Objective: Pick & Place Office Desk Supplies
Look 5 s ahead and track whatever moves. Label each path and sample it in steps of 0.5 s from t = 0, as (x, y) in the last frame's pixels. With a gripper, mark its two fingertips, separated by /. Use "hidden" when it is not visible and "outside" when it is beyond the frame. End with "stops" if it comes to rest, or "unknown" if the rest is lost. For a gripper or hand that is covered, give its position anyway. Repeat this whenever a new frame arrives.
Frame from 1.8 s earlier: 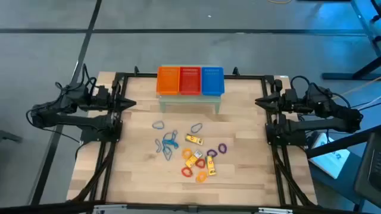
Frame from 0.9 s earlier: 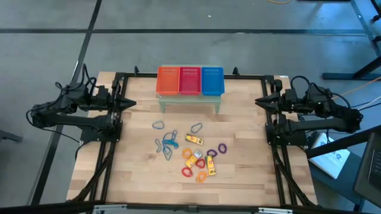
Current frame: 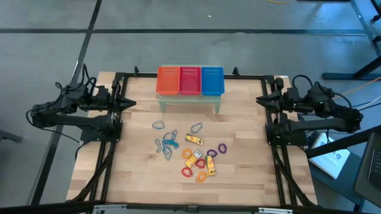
robot's left gripper: (140, 105)/(140, 105) (140, 100)/(140, 100) (128, 84)/(127, 85) (124, 81)/(123, 82) (122, 79)/(121, 79) (159, 88)/(159, 88) (190, 104)/(191, 110) (200, 125)/(199, 136) (194, 138)/(192, 147) (195, 135)/(193, 144) (196, 138)/(194, 147)
robot's right gripper: (256, 101)/(255, 98) (250, 97)/(249, 95) (239, 90)/(239, 88) (232, 89)/(232, 88) (232, 89)/(232, 87) (240, 79)/(240, 78) (246, 75)/(245, 73) (246, 78)/(244, 73) (237, 82)/(235, 77) (231, 87)/(229, 82) (231, 86)/(229, 81)

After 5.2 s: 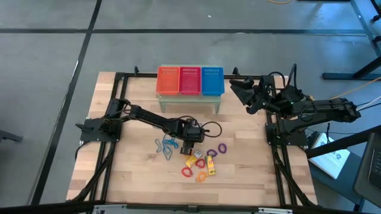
small yellow box: hidden hidden hidden (211, 102) (169, 64) hidden hidden hidden hidden (166, 82) (166, 82)
robot's left gripper: (195, 137)/(194, 143) (193, 140)/(192, 147) (198, 143)/(198, 144) (213, 114)/(214, 116) (164, 61)/(166, 62) (164, 75)/(166, 76) (167, 82)/(169, 83) (165, 82)/(169, 83) (163, 80)/(172, 82) (177, 66)/(186, 68) (203, 86)/(204, 96)
robot's right gripper: (231, 86)/(230, 81) (231, 86)/(230, 81) (232, 86)/(230, 80) (240, 82)/(237, 76) (240, 81)/(238, 75) (240, 80)/(238, 75) (239, 86)/(236, 80) stops

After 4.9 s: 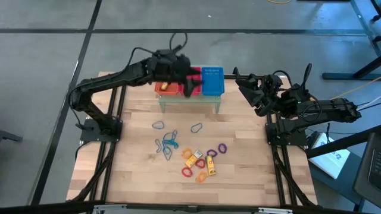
small yellow box with white end: (193, 159) (193, 159) (193, 159) (193, 159) (193, 159) (193, 159) (193, 159) (199, 154) (205, 148) (192, 126) (173, 99)
robot's left gripper: (202, 77)/(205, 86) (191, 121)/(193, 132) (192, 148)/(199, 155) (193, 146)/(200, 152) (196, 148)/(202, 154) (194, 151)/(200, 158) (193, 152)/(199, 159) (196, 154)/(198, 156) (210, 147)/(211, 148) (205, 115)/(207, 116) (167, 74)/(170, 74)
robot's right gripper: (239, 87)/(236, 81) (237, 85)/(235, 79) (234, 85)/(232, 80) (233, 98)/(229, 91) (232, 101)/(228, 95) stops

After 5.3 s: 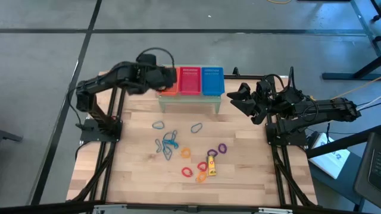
small yellow box with white end: (162, 83) (164, 75) (167, 75) (170, 79) (173, 81) stops
robot's left gripper: (160, 68)/(162, 68) (163, 66)/(166, 67) (170, 72)/(172, 73) (171, 73)/(174, 73) (170, 70)/(177, 72) (180, 41)/(187, 42) (199, 80)/(204, 91) (211, 136)/(214, 147) (213, 132)/(214, 143) (209, 134)/(208, 145) (214, 147)/(208, 157)
robot's right gripper: (231, 101)/(227, 95) (231, 101)/(227, 95) (231, 101)/(227, 95) (229, 103)/(226, 96) (229, 103)/(226, 96) (229, 103)/(226, 96) (237, 103)/(231, 96) (238, 99)/(232, 93) stops

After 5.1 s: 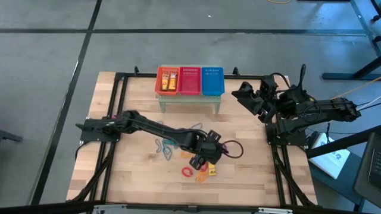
small yellow box: (211, 166) hidden hidden hidden hidden (211, 166) hidden hidden hidden hidden (207, 131)
robot's left gripper: (216, 148)/(209, 158) (221, 160)/(211, 166) (219, 162)/(208, 167) (216, 164)/(207, 168) (214, 167)/(206, 171) (211, 168)/(206, 170) (218, 157)/(214, 160) (225, 138)/(222, 143) (220, 113)/(218, 121) (218, 119)/(217, 127) (210, 123)/(213, 129)
robot's right gripper: (238, 99)/(232, 93) (232, 101)/(227, 95) (221, 103)/(217, 99) (224, 101)/(219, 97) (224, 102)/(219, 97) (224, 102)/(219, 97) (224, 101)/(219, 97) (239, 95)/(232, 88) (254, 93)/(246, 85) (251, 94)/(243, 86) (250, 94)/(242, 86)

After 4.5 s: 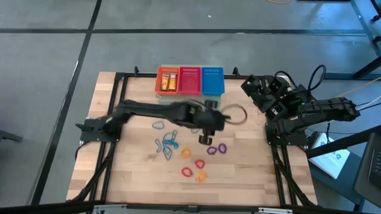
small yellow box: hidden (207, 131) (208, 130) (207, 130) (206, 129) (206, 129) (206, 129) (210, 121) (217, 110) (212, 94) (182, 78)
robot's left gripper: (218, 119)/(217, 127) (210, 123)/(213, 129) (207, 124)/(215, 129) (205, 126)/(212, 131) (204, 124)/(211, 128) (204, 126)/(211, 131) (206, 127)/(210, 130) (215, 123)/(219, 126) (224, 108)/(228, 111) (217, 91)/(222, 94) (170, 62)/(176, 64)
robot's right gripper: (251, 94)/(243, 86) (250, 94)/(242, 86) (251, 100)/(242, 93) (251, 103)/(241, 97) (249, 104)/(239, 98) (247, 105)/(237, 98) (247, 104)/(237, 98) (247, 104)/(238, 97) (252, 102)/(242, 95) (260, 99)/(250, 92) (260, 99)/(250, 92)

